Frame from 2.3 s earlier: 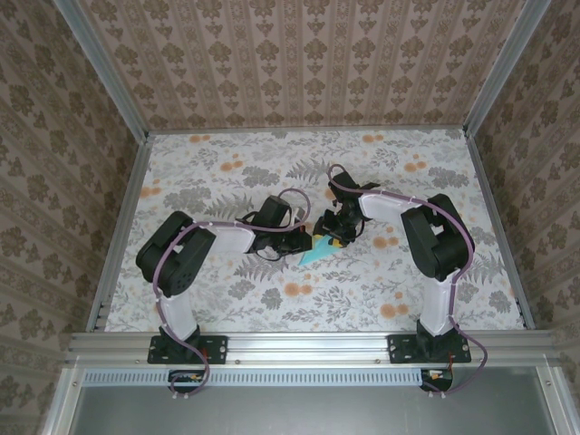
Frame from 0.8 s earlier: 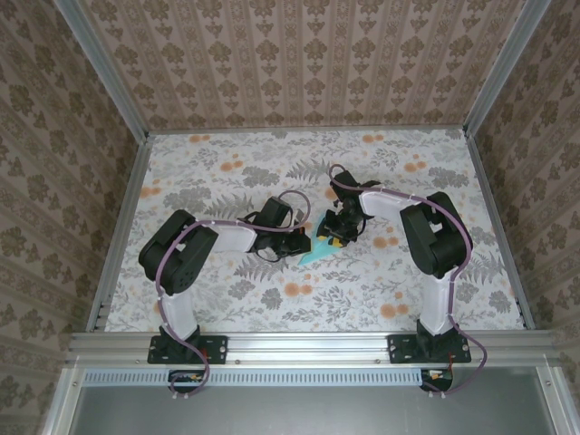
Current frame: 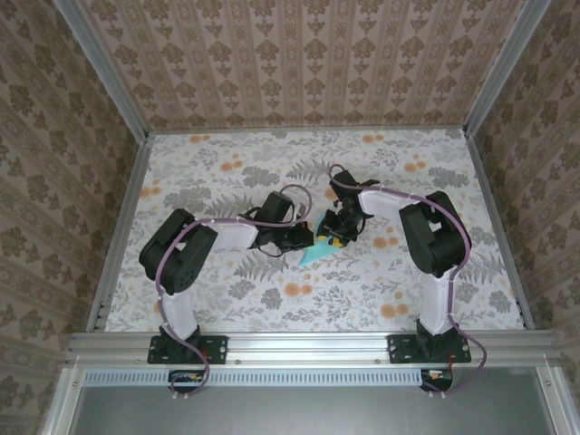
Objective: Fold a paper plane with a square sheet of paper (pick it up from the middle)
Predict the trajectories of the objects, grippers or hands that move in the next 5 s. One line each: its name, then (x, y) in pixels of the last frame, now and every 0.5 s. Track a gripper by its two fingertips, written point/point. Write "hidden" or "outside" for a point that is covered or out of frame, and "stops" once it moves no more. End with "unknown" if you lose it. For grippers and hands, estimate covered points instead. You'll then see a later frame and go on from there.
light blue folded paper: (324, 240) (324, 240) (324, 240) (324, 240) (324, 240) (324, 240) (324, 240) (324, 240) (325, 240) (324, 242) (317, 251)
robot's left gripper: (313, 243)/(313, 243) (311, 246)/(311, 246) (311, 247)/(311, 247) (311, 247)/(311, 247) (311, 247)/(311, 247) (311, 247)/(311, 247) (311, 247)/(311, 247) (311, 248)/(311, 248) (311, 248)/(311, 248) (308, 251)/(308, 251) (303, 257)/(303, 257)
robot's right gripper: (322, 243)/(332, 247) (321, 243)/(331, 247) (320, 238)/(330, 242) (319, 234)/(320, 234) (318, 240)/(318, 240) (332, 228)/(332, 228) (316, 237)/(316, 237) (332, 229)/(332, 229) (353, 214)/(353, 214) (338, 227)/(339, 228) (320, 241)/(320, 241)

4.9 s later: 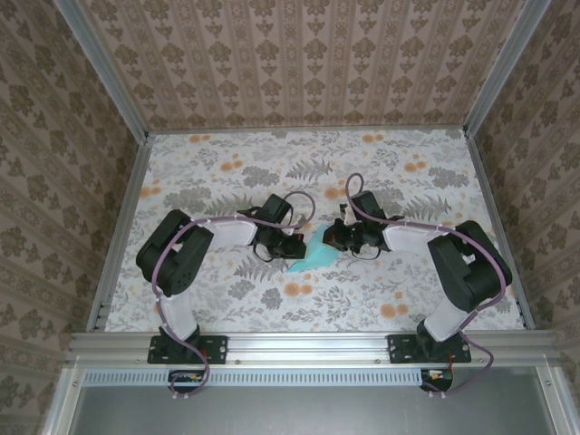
robot's left gripper: (303, 257)/(303, 257) (303, 257)/(303, 257) (302, 256)/(302, 256) (307, 247)/(312, 246) (299, 259)/(303, 257) (297, 258)/(300, 257) (295, 260)/(297, 259) (283, 267)/(284, 267) (295, 251)/(295, 251) (295, 260)/(295, 260) (295, 260)/(295, 260)
robot's right gripper: (323, 241)/(323, 242) (315, 239)/(315, 239) (315, 248)/(315, 248) stops

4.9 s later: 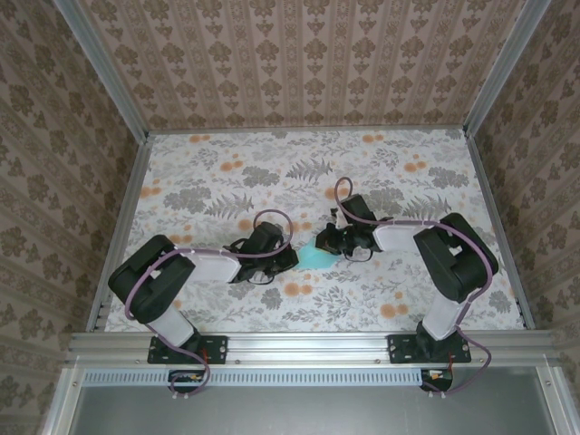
light blue folded paper: (314, 251) (314, 251) (314, 251) (315, 250) (316, 250) (317, 249) (315, 250) (312, 249) (307, 237) (302, 225) (298, 216)
robot's left gripper: (295, 259)/(295, 259) (295, 260)/(295, 260) (295, 260)/(295, 260) (294, 260)/(294, 260) (294, 260)/(294, 260) (282, 247)/(298, 241) (240, 239)/(268, 229) (230, 247)/(257, 235) (238, 248)/(263, 235) (265, 233)/(282, 224) (283, 227)/(289, 222)
robot's right gripper: (315, 247)/(316, 247) (304, 257)/(304, 258) (301, 256)/(302, 256) (323, 244)/(324, 244) (346, 229)/(347, 230) (348, 225)/(357, 233) (323, 242)/(332, 251) (313, 241)/(319, 247) (308, 233)/(309, 233) (296, 211)/(296, 212) (293, 210)/(294, 211)

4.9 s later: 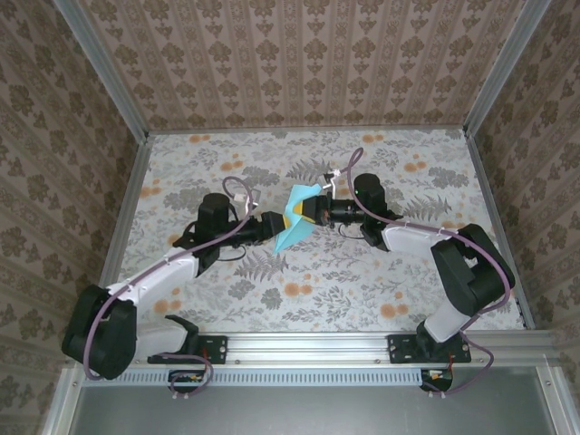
light blue folded paper: (298, 216) (297, 218) (283, 223) (262, 228) (277, 237) (283, 240) (282, 237) (295, 243) (303, 243) stops
robot's left gripper: (281, 229)/(289, 224) (286, 219)/(287, 219) (274, 224)/(274, 224) (260, 221)/(260, 221) (277, 232)/(286, 233) (264, 225)/(283, 220) (226, 245)/(248, 233) (226, 247)/(247, 234) (234, 245)/(255, 232) (258, 250)/(278, 238) (276, 254)/(291, 243)
robot's right gripper: (294, 210)/(294, 211) (294, 212)/(294, 213) (310, 214)/(323, 221) (337, 221)/(360, 228) (351, 224)/(375, 232) (326, 237)/(346, 240) (270, 247)/(283, 246) (283, 256)/(295, 253) (302, 256)/(315, 252) (304, 250)/(316, 252) (309, 249)/(318, 253)

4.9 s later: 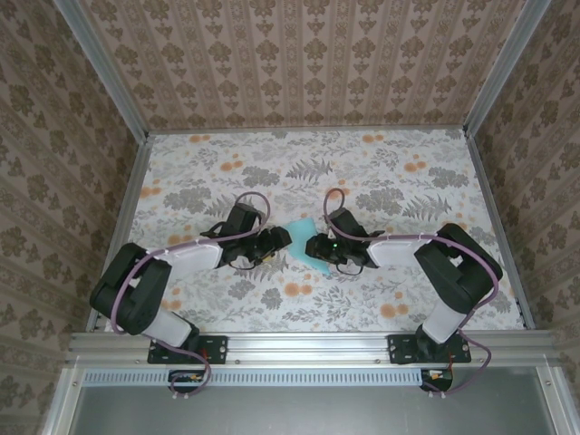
robot's left gripper: (273, 252)/(289, 242) (287, 250)/(297, 242) (295, 248)/(299, 244) (299, 245)/(299, 245) (300, 244)/(300, 244) (300, 243)/(300, 243) (287, 237)/(294, 230) (262, 242)/(274, 231) (272, 244)/(281, 237) (284, 243)/(291, 238) (289, 243)/(295, 239)
robot's right gripper: (308, 250)/(318, 253) (312, 248)/(320, 252) (314, 248)/(321, 252) (311, 249)/(325, 247) (303, 262)/(315, 251) (305, 256)/(311, 250) (306, 252)/(307, 251) (301, 249)/(301, 249) (301, 248)/(301, 248) (304, 248)/(305, 248) (308, 251)/(308, 251)

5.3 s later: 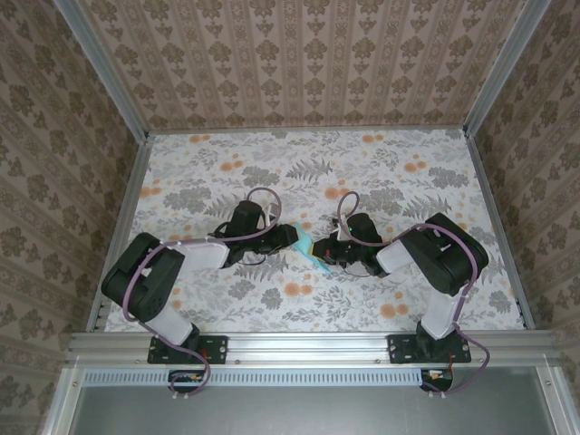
light blue folded paper: (305, 246) (306, 247) (308, 245) (310, 244) (309, 244) (307, 244) (305, 245) (296, 244) (288, 243) (287, 245) (288, 248)
robot's left gripper: (292, 241)/(299, 237) (299, 240)/(303, 238) (298, 241)/(301, 239) (297, 242)/(300, 240) (295, 241)/(297, 240) (294, 243)/(295, 242) (293, 244)/(295, 243) (290, 238)/(291, 237) (277, 236)/(279, 235) (275, 241)/(278, 240) (278, 244)/(280, 243)
robot's right gripper: (309, 252)/(309, 252) (310, 254)/(310, 254) (306, 252)/(311, 254) (307, 254)/(313, 254) (305, 256)/(311, 253) (306, 259)/(313, 252) (305, 259)/(311, 252) (303, 253)/(304, 252) (294, 249)/(294, 249) (289, 257)/(289, 257) (289, 259)/(289, 259)

